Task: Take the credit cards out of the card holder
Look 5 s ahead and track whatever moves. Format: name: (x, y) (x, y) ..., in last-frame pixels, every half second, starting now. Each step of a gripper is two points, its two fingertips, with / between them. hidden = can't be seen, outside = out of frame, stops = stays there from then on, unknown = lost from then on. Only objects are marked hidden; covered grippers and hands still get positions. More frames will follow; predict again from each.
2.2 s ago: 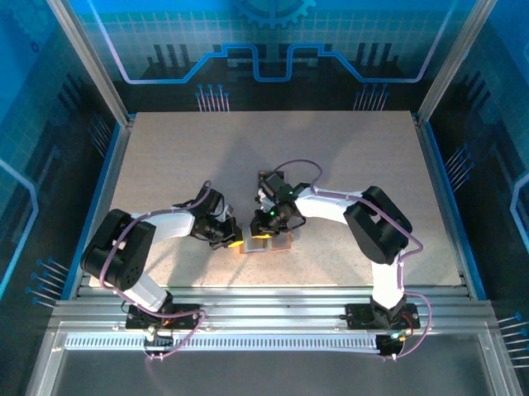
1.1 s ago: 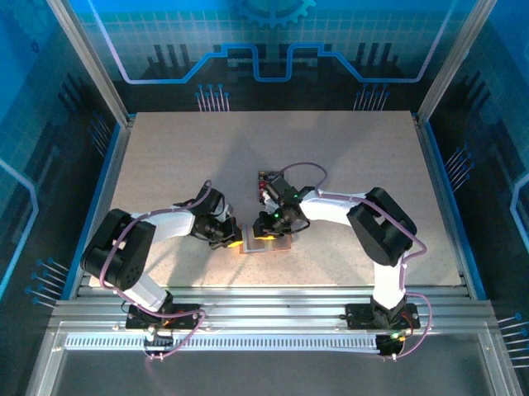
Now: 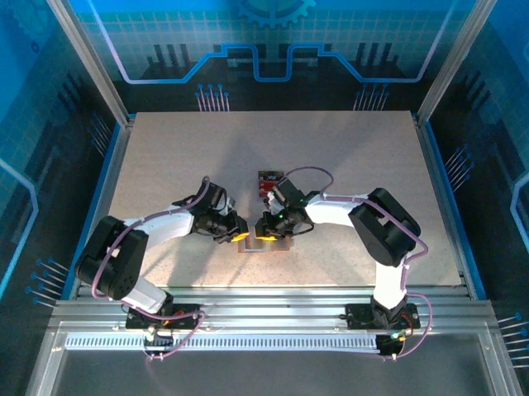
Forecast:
robot's left gripper: (245, 235)/(248, 233) (244, 238)/(250, 234) (243, 236)/(251, 231) (245, 237)/(252, 232) (249, 236)/(254, 233) (251, 233)/(255, 230) (264, 227)/(271, 223) (274, 232)/(284, 227) (266, 221)/(275, 216) (247, 234)/(251, 231) (249, 235)/(251, 233)
robot's right gripper: (257, 237)/(263, 238) (258, 236)/(263, 237) (258, 235)/(262, 237) (258, 235)/(262, 237) (258, 235)/(262, 237) (261, 232)/(266, 235) (278, 218)/(284, 220) (288, 213)/(294, 215) (278, 217)/(283, 219) (260, 226)/(265, 227) (258, 230)/(263, 231)

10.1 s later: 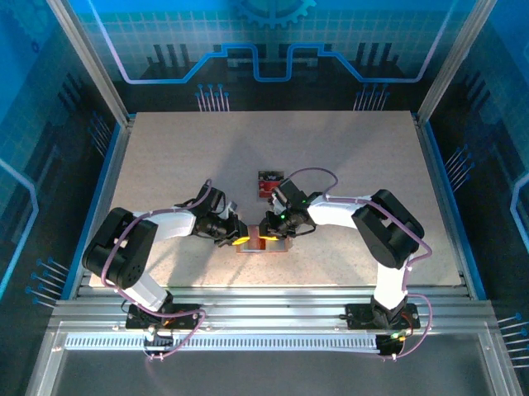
red credit card: (257, 238) (258, 238) (258, 238) (258, 238) (258, 238) (259, 238) (263, 238) (267, 238) stops
robot's right gripper: (261, 236)/(265, 237) (261, 233)/(265, 234) (264, 236)/(267, 238) (263, 235)/(267, 236) (264, 237)/(268, 239) (264, 237)/(267, 238) (266, 238)/(267, 238) (275, 240)/(275, 240) (279, 237)/(279, 237) stops

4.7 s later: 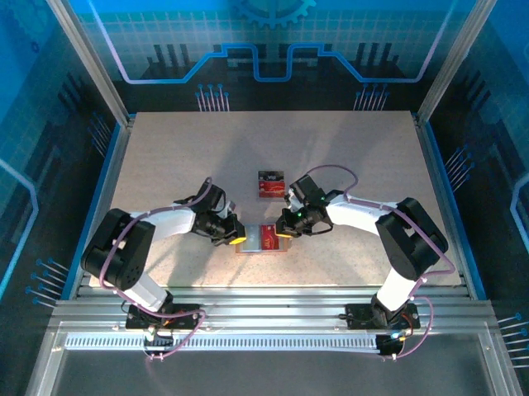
red credit card: (270, 238) (270, 238) (270, 238) (269, 238) (269, 238) (269, 238) (268, 236) (267, 221) (270, 200) (271, 191) (272, 186)
robot's left gripper: (244, 239)/(245, 238) (261, 230)/(263, 230) (262, 237)/(263, 236) (261, 240)/(262, 240) (260, 240)/(261, 240) (260, 240)/(262, 240) (260, 237)/(262, 236) (239, 224)/(242, 223) (227, 231)/(230, 229) (220, 229)/(224, 226) (220, 229)/(223, 227)
robot's right gripper: (277, 233)/(279, 234) (277, 233)/(280, 234) (280, 235)/(282, 236) (279, 235)/(282, 236) (276, 236)/(280, 238) (274, 236)/(277, 237) (274, 233)/(274, 234) (272, 216)/(272, 216) (275, 196)/(275, 196) (273, 187)/(273, 187) (272, 181)/(272, 181)

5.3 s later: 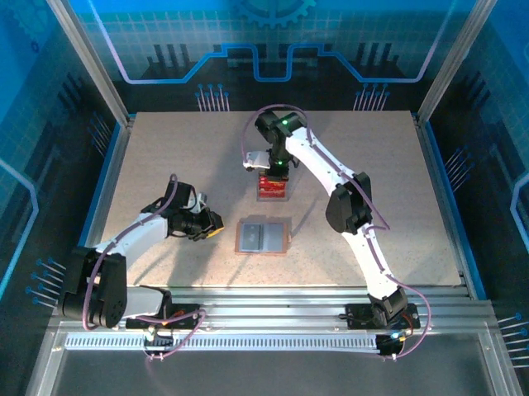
robot's left gripper: (220, 229)/(223, 227) (219, 229)/(223, 227) (219, 229)/(222, 226) (221, 232)/(225, 229) (229, 240)/(235, 236) (236, 244)/(242, 240) (236, 239)/(243, 235) (234, 233)/(239, 229) (237, 237)/(239, 236) (240, 238)/(241, 237) (240, 241)/(240, 241)
robot's right gripper: (273, 180)/(273, 180) (272, 179)/(272, 179) (274, 183)/(274, 179) (276, 171)/(277, 165) (267, 205)/(268, 197) (264, 214)/(268, 207) (254, 221)/(260, 217) (248, 226)/(254, 224) (246, 234)/(252, 234) (247, 237)/(252, 237) (250, 241)/(255, 240)

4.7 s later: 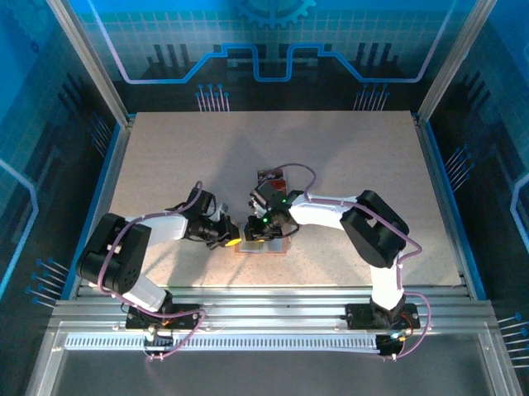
robot's left gripper: (240, 240)/(241, 239) (239, 241)/(240, 241) (238, 241)/(239, 240) (243, 238)/(249, 235) (243, 240)/(249, 236) (246, 240)/(252, 236) (248, 239)/(254, 236) (259, 229)/(266, 225) (271, 236)/(281, 230) (261, 232)/(272, 226) (253, 226)/(264, 220)
robot's right gripper: (248, 240)/(254, 240) (253, 240)/(258, 240) (259, 240)/(264, 241) (257, 240)/(262, 241) (258, 239)/(262, 241) (257, 239)/(261, 240) (259, 237)/(263, 239) (277, 228)/(281, 229) (287, 232)/(299, 234) (278, 232)/(289, 233) (286, 236)/(293, 236)

